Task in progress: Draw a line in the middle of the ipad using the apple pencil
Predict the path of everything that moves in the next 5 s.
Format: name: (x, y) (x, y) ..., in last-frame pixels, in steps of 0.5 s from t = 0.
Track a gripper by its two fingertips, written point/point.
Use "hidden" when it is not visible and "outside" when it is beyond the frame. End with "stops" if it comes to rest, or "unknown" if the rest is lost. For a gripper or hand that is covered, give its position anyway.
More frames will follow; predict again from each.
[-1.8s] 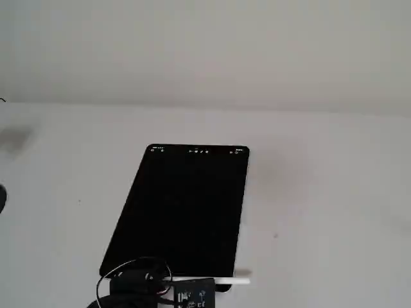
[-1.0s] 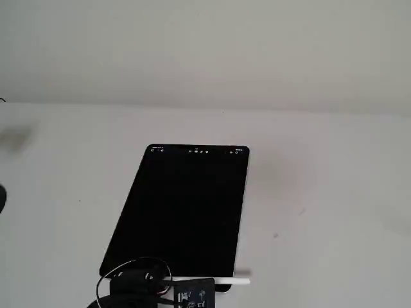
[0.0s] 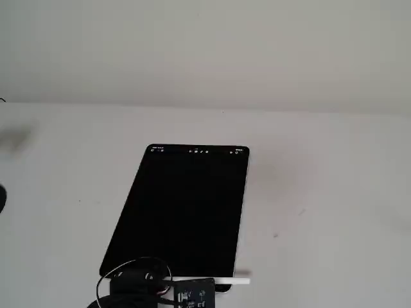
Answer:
white Apple Pencil: (190, 280) (175, 219) (144, 159) (154, 156) (164, 152) (172, 151) (169, 159) (163, 173) (158, 187) stops
black robot gripper: (156, 273)/(156, 282) (147, 232)/(153, 238) (139, 169)/(148, 172) (152, 170)/(160, 171) (164, 170)/(172, 170) (173, 172)/(181, 170) (171, 179)/(180, 177) (167, 194)/(175, 192) (163, 208)/(171, 206) (162, 211)/(170, 209) (162, 212)/(170, 209)

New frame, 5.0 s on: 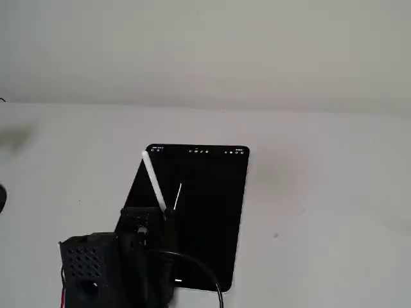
white Apple Pencil: (157, 189) (158, 188) (166, 158) (183, 206) (189, 267) (190, 279) (190, 281) stops
black robot gripper: (162, 212)/(170, 209) (162, 210)/(170, 208) (152, 176)/(160, 179) (149, 209)/(153, 217) (154, 261)/(154, 269) (155, 272)/(155, 280) (156, 273)/(156, 282) stops

